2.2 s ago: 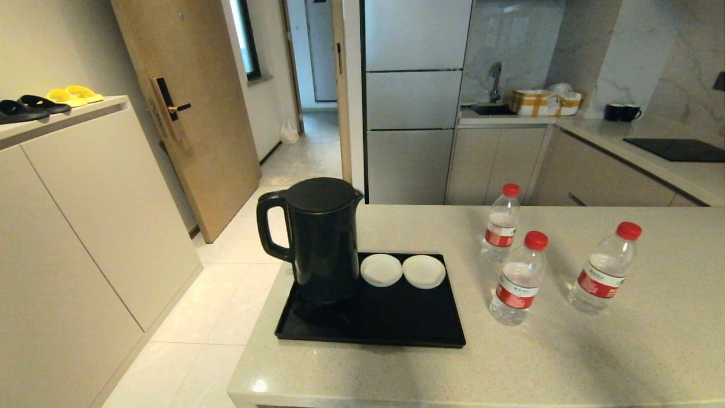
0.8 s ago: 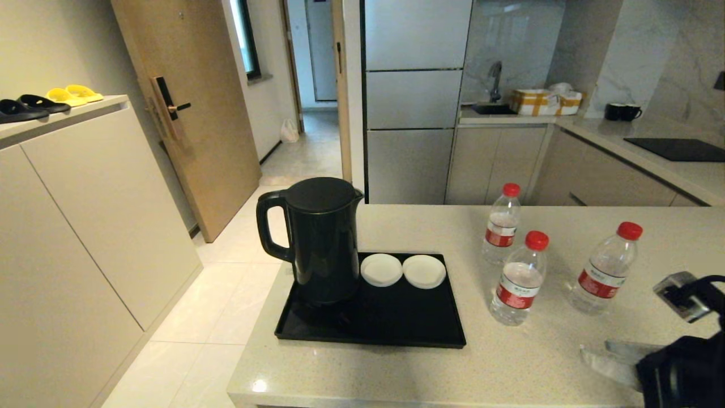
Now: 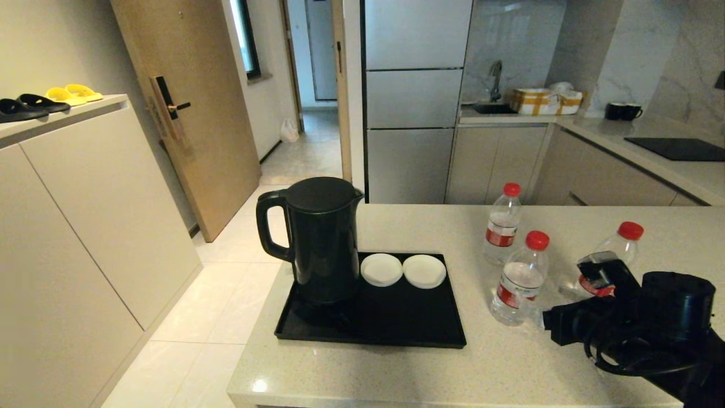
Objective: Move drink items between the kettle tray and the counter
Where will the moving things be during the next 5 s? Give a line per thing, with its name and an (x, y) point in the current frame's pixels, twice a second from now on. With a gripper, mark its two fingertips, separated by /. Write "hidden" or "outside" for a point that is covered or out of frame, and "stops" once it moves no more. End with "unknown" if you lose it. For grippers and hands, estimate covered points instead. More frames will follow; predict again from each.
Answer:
clear water bottle with red cap: (519, 280) (520, 280) (505, 263) (484, 248) (453, 238) (425, 228) (423, 233) (423, 236) stops
robot's right gripper: (514, 303)/(557, 292) (498, 299)/(541, 288) (500, 283)/(521, 278) (461, 257)/(481, 252) (427, 227)/(446, 222) (412, 236)/(431, 231) (411, 239)/(429, 235) (407, 242)/(434, 236) (406, 240)/(441, 232) (434, 238)/(477, 234) (508, 292)/(527, 293)

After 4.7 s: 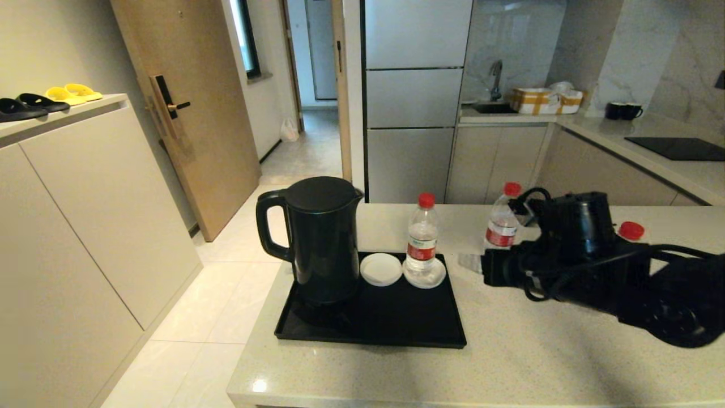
clear water bottle with red cap: (501, 224) (501, 224) (501, 224) (501, 224) (501, 224) (500, 224) (499, 224) (496, 219) (477, 212) (441, 238) (412, 262)
robot's right gripper: (457, 263)/(493, 262) (532, 283)/(534, 284) (504, 245)/(506, 245) (492, 223)/(518, 227) (485, 220)/(522, 227) (482, 213)/(522, 219) (482, 217)/(507, 219) (485, 214)/(505, 216) (451, 205)/(476, 203) (418, 240)/(445, 232) (374, 265)/(399, 259)

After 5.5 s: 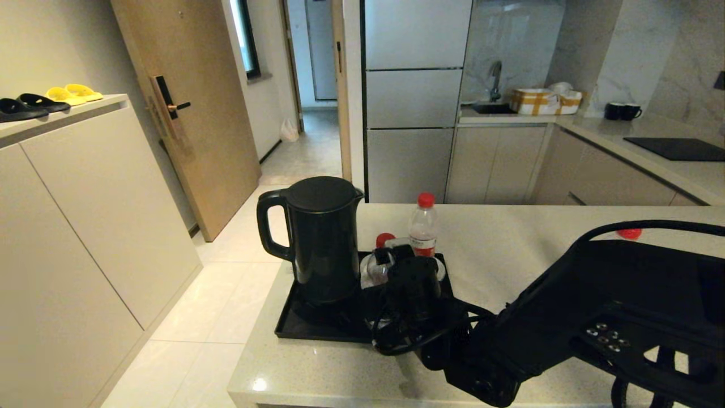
robot's right gripper: (366, 283)/(390, 277) (367, 286)/(390, 280) (363, 289)/(398, 281) (362, 297)/(406, 284) (378, 299)/(429, 280) (502, 260)/(527, 261) (600, 297)/(602, 298) (597, 290)/(629, 301) (589, 275)/(642, 293) (584, 283)/(645, 303) (580, 280)/(640, 301)

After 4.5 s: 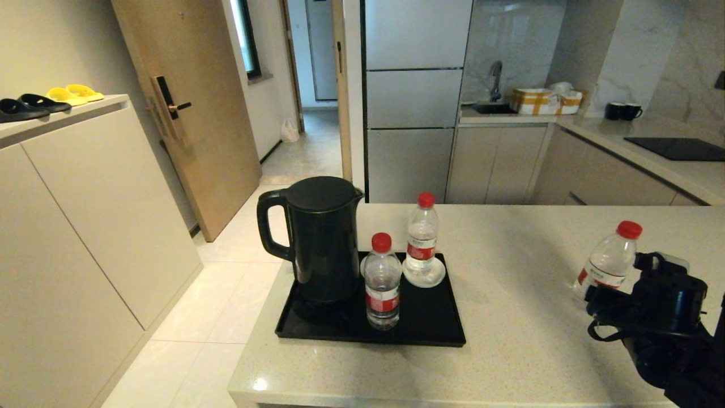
clear water bottle with red cap: (604, 271) (604, 271) (604, 271) (604, 271) (604, 271) (604, 270) (587, 260) (520, 237) (467, 254) (425, 269) (424, 272)
robot's right gripper: (584, 282)/(645, 302) (580, 281)/(641, 302) (568, 268)/(625, 287) (564, 260)/(620, 278) (566, 254)/(621, 271) (578, 257)/(612, 267) (576, 252)/(604, 260) (483, 229)/(510, 229) (414, 248)/(438, 245) (406, 264)/(429, 261) (406, 269)/(433, 265)

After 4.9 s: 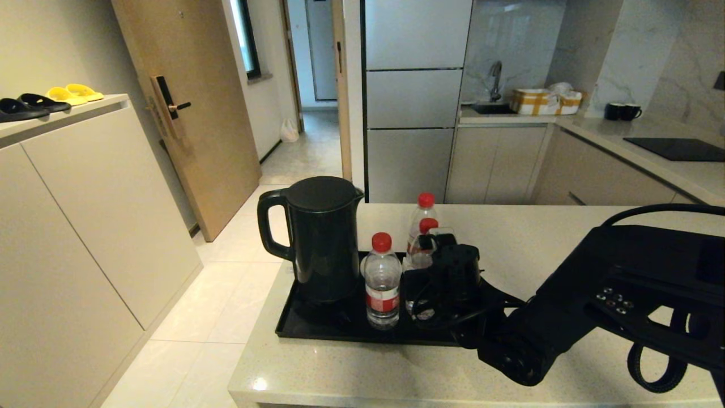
robot's right gripper: (407, 268)/(431, 265) (402, 281)/(441, 273) (411, 301)/(458, 289) (520, 271)/(558, 269) outside outside outside outside outside outside outside

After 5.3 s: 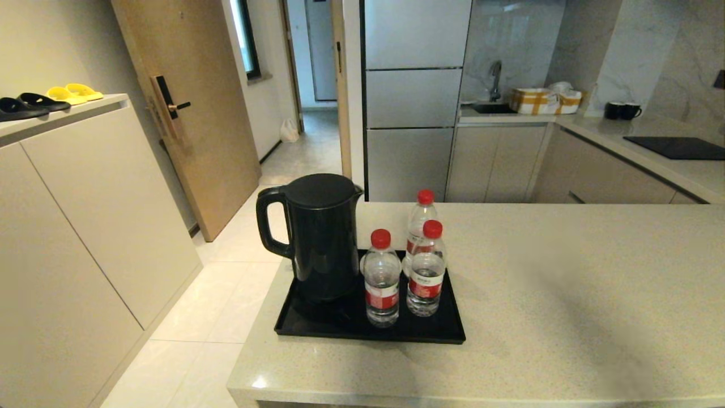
robot's right gripper: outside (708, 373)/(708, 372) (503, 311)/(504, 310) (415, 298)/(416, 297) (406, 312)/(407, 311) (425, 292)/(426, 292) (434, 316)/(435, 316) (431, 324)/(443, 314) (427, 308)/(454, 290) (416, 296)/(449, 279) (408, 284)/(444, 272)

